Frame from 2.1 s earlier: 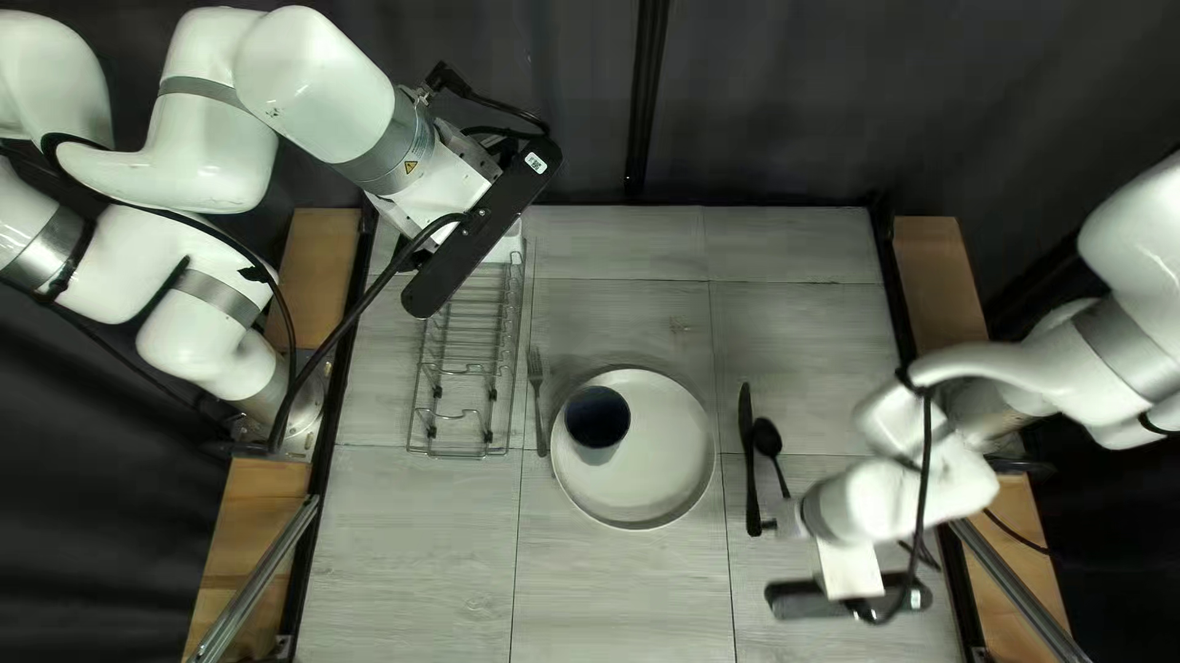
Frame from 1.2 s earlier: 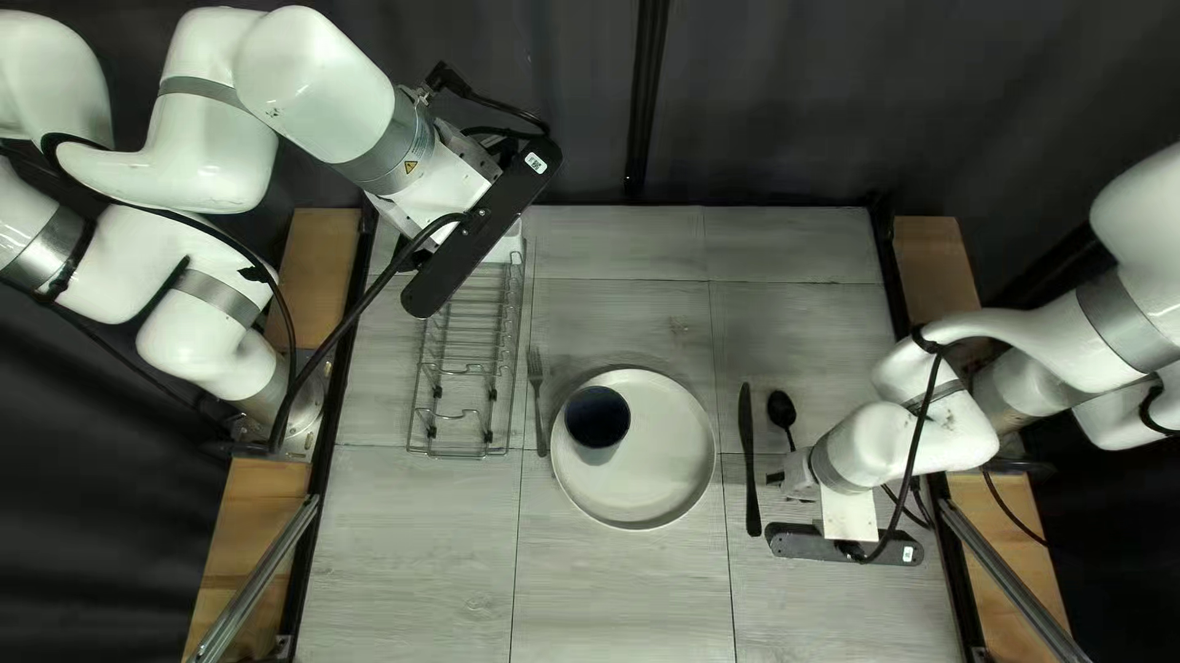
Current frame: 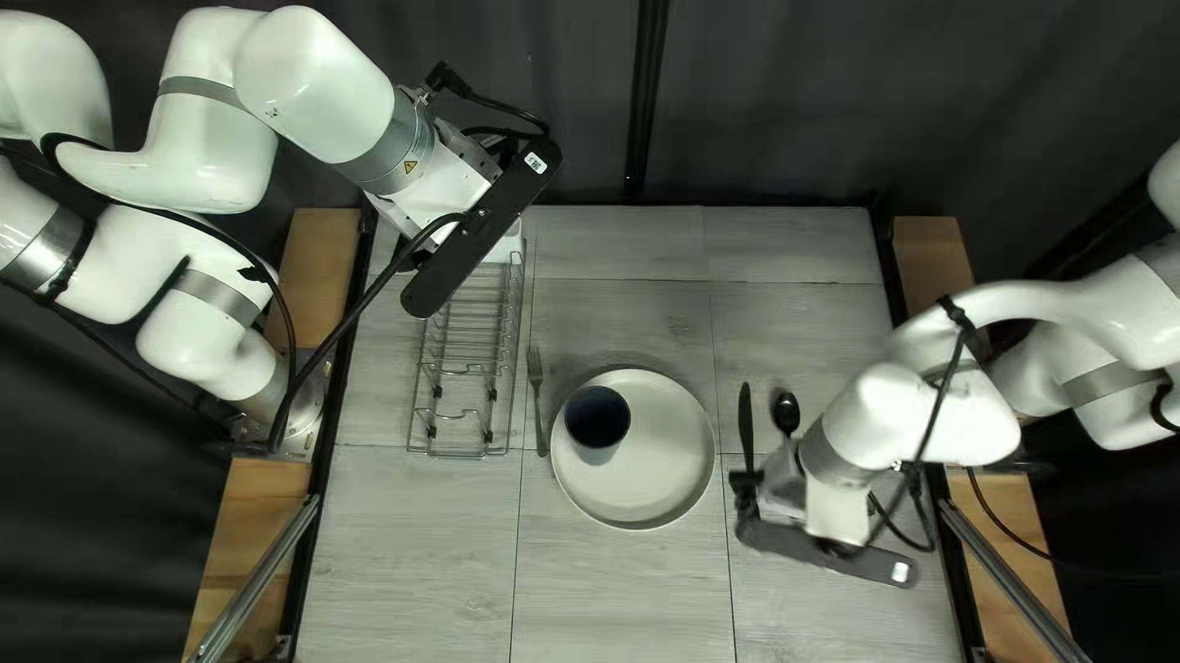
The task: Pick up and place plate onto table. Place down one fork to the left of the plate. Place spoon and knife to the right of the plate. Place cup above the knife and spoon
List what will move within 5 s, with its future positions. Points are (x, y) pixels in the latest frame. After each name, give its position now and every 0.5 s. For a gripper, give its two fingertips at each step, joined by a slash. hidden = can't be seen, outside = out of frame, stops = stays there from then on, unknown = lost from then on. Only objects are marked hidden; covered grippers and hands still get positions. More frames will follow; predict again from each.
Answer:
dark blue cup: (596, 425) (596, 425) (596, 425) (596, 425) (596, 425) (596, 425) (596, 425) (596, 425) (599, 420) (602, 393) (607, 329)
robot's left gripper: (514, 199)/(459, 262) (514, 199)/(459, 262) (514, 199)/(459, 262) (523, 210)/(469, 273) (532, 240)/(479, 299) (564, 330)/(505, 381) (585, 375)/(525, 420) (596, 395)/(540, 434) (580, 427)/(580, 427) (579, 411)/(579, 411) (575, 312)/(575, 312)
robot's right gripper: (812, 523)/(743, 504) (798, 514)/(741, 459) (807, 446)/(784, 369) stops

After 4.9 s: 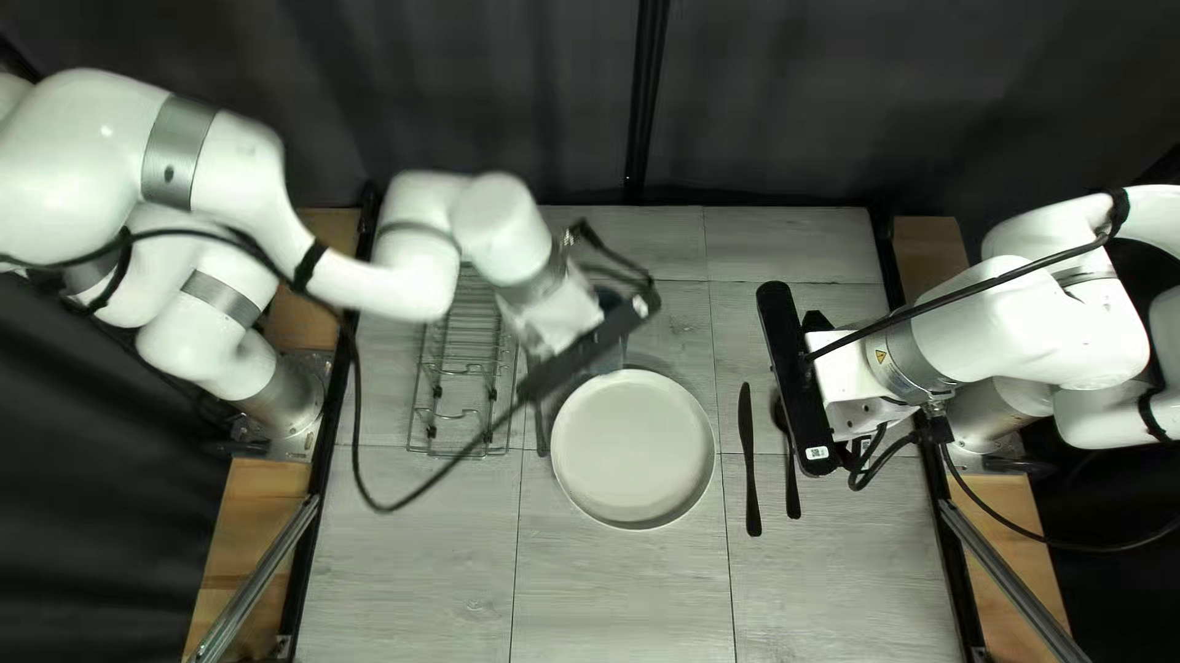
dark blue cup: (594, 341) (649, 293) (687, 307) (699, 315) (705, 321) stops
robot's left gripper: (570, 337)/(570, 337) (624, 287)/(624, 287) (664, 299)/(664, 299) (679, 310)/(679, 310) (687, 314)/(683, 316) (703, 293)/(647, 318) (614, 299)/(560, 331) (591, 324)/(537, 356) (583, 349)/(534, 379) (575, 363)/(528, 394) (575, 365)/(528, 397)

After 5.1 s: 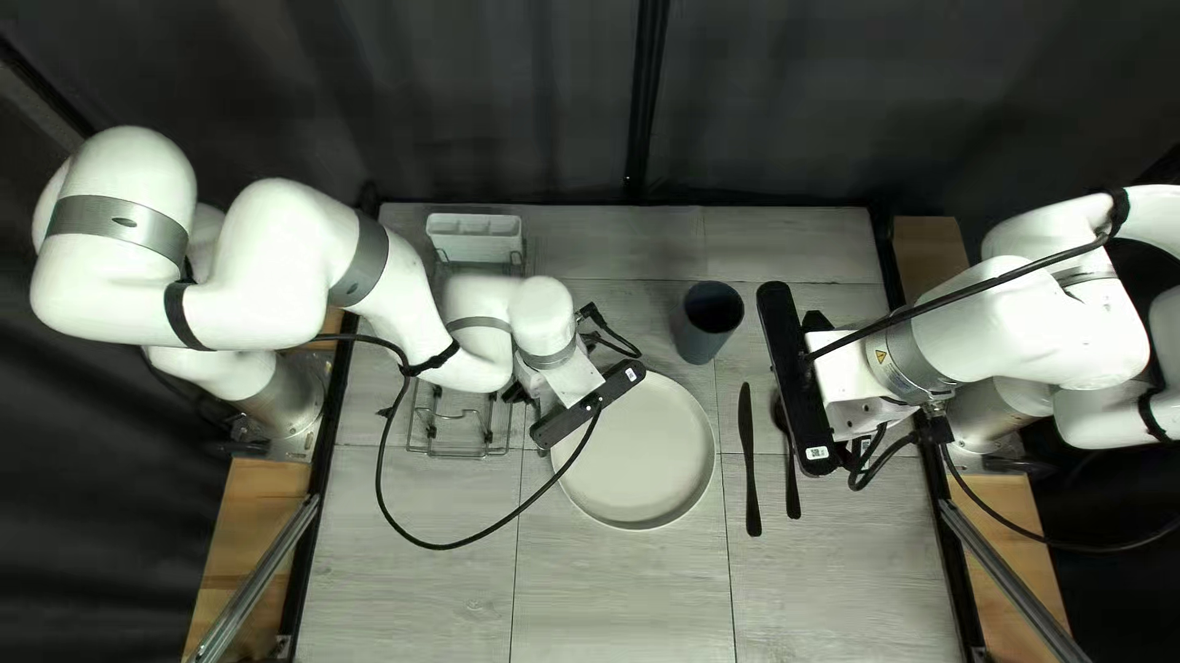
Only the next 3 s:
robot's left gripper: (576, 367)/(530, 399) (568, 369)/(525, 407) (555, 356)/(510, 401) (538, 351)/(490, 399) (507, 336)/(462, 390) (498, 332)/(454, 388) (498, 332)/(454, 388)

